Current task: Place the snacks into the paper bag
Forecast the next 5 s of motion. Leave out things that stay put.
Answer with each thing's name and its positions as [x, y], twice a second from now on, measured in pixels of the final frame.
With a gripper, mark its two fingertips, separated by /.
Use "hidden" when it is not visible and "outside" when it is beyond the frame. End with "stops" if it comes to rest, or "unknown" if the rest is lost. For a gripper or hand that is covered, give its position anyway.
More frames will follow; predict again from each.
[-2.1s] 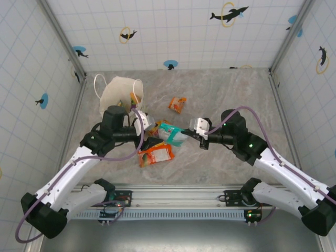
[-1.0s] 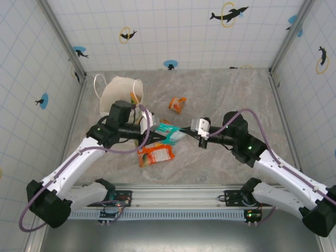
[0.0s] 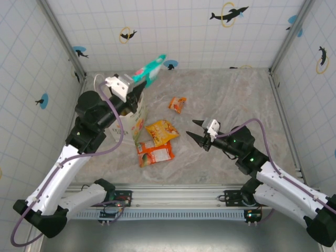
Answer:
teal snack packet: [149, 72] [130, 61] [124, 73] [127, 99] [128, 105] stops
robot's left gripper: [142, 79]/[146, 82] [122, 63]/[127, 64] [119, 80]/[123, 80] [110, 88]/[120, 87] [106, 88]/[119, 86] [108, 108]/[121, 105] [111, 119]/[122, 115] stops
robot's right gripper: [187, 132]/[192, 122] [186, 132]/[191, 123] [185, 133]/[190, 124] [185, 133]/[190, 124] [183, 136]/[188, 128] [178, 141]/[184, 137] [172, 139]/[177, 143] [170, 136]/[175, 142] [170, 131]/[173, 136] [172, 131]/[172, 132] [174, 129]/[175, 129]

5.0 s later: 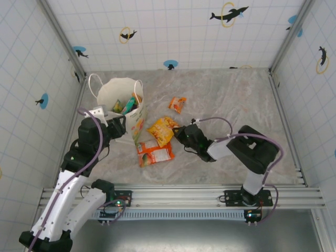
yellow snack packet: [163, 130] [175, 128] [176, 127] [169, 129] [162, 130] [160, 129] [145, 93] [121, 66] [119, 89] [124, 102] [125, 103]
robot's left gripper: [113, 120]/[124, 117] [118, 118]/[133, 119] [137, 121]/[146, 130] [148, 127]/[153, 135] [153, 131]/[154, 135] [152, 131]/[152, 132] [139, 100]/[140, 101] [111, 66]/[113, 66] [112, 83]/[116, 83] [105, 85]/[117, 85] [107, 94]/[120, 94]
robot's right gripper: [174, 129]/[175, 130] [186, 125]/[187, 125] [184, 126]/[185, 125] [178, 128]/[179, 127] [172, 126]/[172, 124] [171, 125]/[172, 122] [181, 122]/[186, 116] [181, 124]/[187, 117] [181, 126]/[187, 120] [177, 129]/[183, 123] [171, 134]/[177, 131]

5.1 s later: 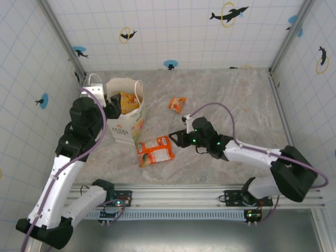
large orange and white snack packet: [155, 151] [155, 151] [155, 150] [157, 148] [170, 135] [175, 129] [173, 128] [171, 127] [167, 121] [164, 116] [152, 101]
robot's left gripper: [107, 95]/[120, 95] [109, 97]/[122, 97] [111, 98]/[123, 97] [111, 98]/[123, 98] [120, 96]/[134, 101] [133, 100]/[145, 109] [148, 114]/[154, 126] [155, 119]/[159, 131] [159, 116]/[164, 126] [161, 118]/[162, 119] [153, 103]/[155, 105]
robot's right gripper: [170, 136]/[176, 133] [169, 150]/[176, 150] [167, 153]/[171, 154] [170, 150]/[170, 150] [178, 136]/[178, 136] [182, 127]/[182, 127] [180, 121]/[180, 121] [177, 107]/[177, 107] [174, 102]/[174, 102] [174, 102]/[174, 102] [190, 105]/[200, 97]

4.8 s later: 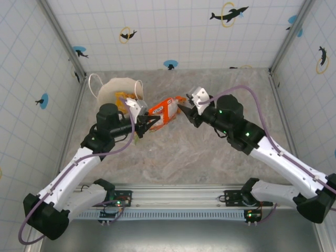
large orange and white snack packet: [162, 113] [136, 81] [121, 68] [122, 82] [123, 97] [124, 102] stops
robot's left gripper: [158, 115]/[159, 117] [136, 80]/[138, 81] [116, 76]/[119, 76] [117, 85]/[119, 85] [111, 85]/[121, 83] [107, 93]/[119, 90] [108, 104]/[119, 101] stops
robot's right gripper: [179, 105]/[187, 96] [192, 113]/[201, 108] [187, 117]/[194, 112] [185, 120]/[192, 116] [184, 121]/[191, 117] [182, 116]/[190, 115] [185, 113]/[192, 116] [180, 102]/[185, 106] [179, 99]/[184, 104] [178, 98]/[180, 100] [180, 100]/[180, 100]

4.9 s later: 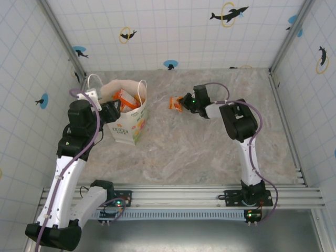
small orange snack packet: [176, 103] [180, 105] [185, 107] [179, 111] [171, 116] [166, 118] [159, 109] [136, 84] [125, 83] [133, 105] [132, 105]
robot's left gripper: [108, 104]/[119, 101] [114, 101]/[124, 100] [132, 105]/[139, 108] [156, 114]/[161, 120] [162, 115]/[164, 120] [163, 116]/[163, 118] [159, 111]/[159, 112] [127, 83]/[129, 83] [121, 82]/[124, 82] [103, 82]/[114, 79] [75, 77]/[86, 71]
robot's right gripper: [180, 100]/[180, 100] [185, 99]/[185, 99] [191, 99]/[191, 99] [179, 110]/[179, 110] [172, 111]/[172, 111] [171, 112]/[171, 112] [171, 111]/[175, 106] [178, 111]/[183, 107] [170, 111]/[176, 108] [153, 99]/[160, 97] [139, 88]/[145, 88]

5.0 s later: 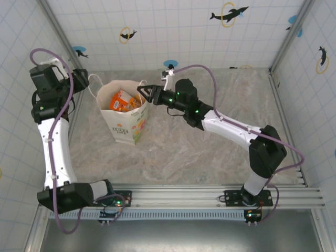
yellow snack packet: [129, 104] [129, 104] [129, 104] [130, 104] [130, 104] [144, 100] [167, 104] [176, 108] stops
large orange and white snack packet: [123, 102] [123, 102] [123, 102] [124, 103] [125, 103] [138, 100] [162, 104] [173, 108] stops
small orange snack packet: [132, 105] [132, 105] [132, 105] [133, 105] [134, 105] [146, 103] [171, 107] [183, 112] stops
white paper bag: [124, 111] [124, 111] [124, 111] [124, 111] [125, 110] [140, 107] [164, 111] [174, 115] stops
robot's left gripper: [75, 76]/[86, 71] [84, 83]/[92, 77] [87, 81]/[93, 77] [91, 82]/[95, 79] [94, 79]/[94, 79] [114, 78]/[114, 78] [141, 81]/[141, 81] [145, 87]/[151, 86] [104, 87]/[123, 83] [98, 136]/[116, 131] [95, 129]/[113, 124]
robot's right gripper: [139, 88]/[145, 88] [135, 82]/[140, 84] [134, 80]/[139, 82] [134, 78]/[137, 80] [137, 79]/[137, 79] [150, 75]/[150, 75] [184, 72]/[184, 72] [192, 86]/[198, 87] [215, 96]/[232, 99] [228, 133]/[245, 136] [240, 123]/[259, 128]

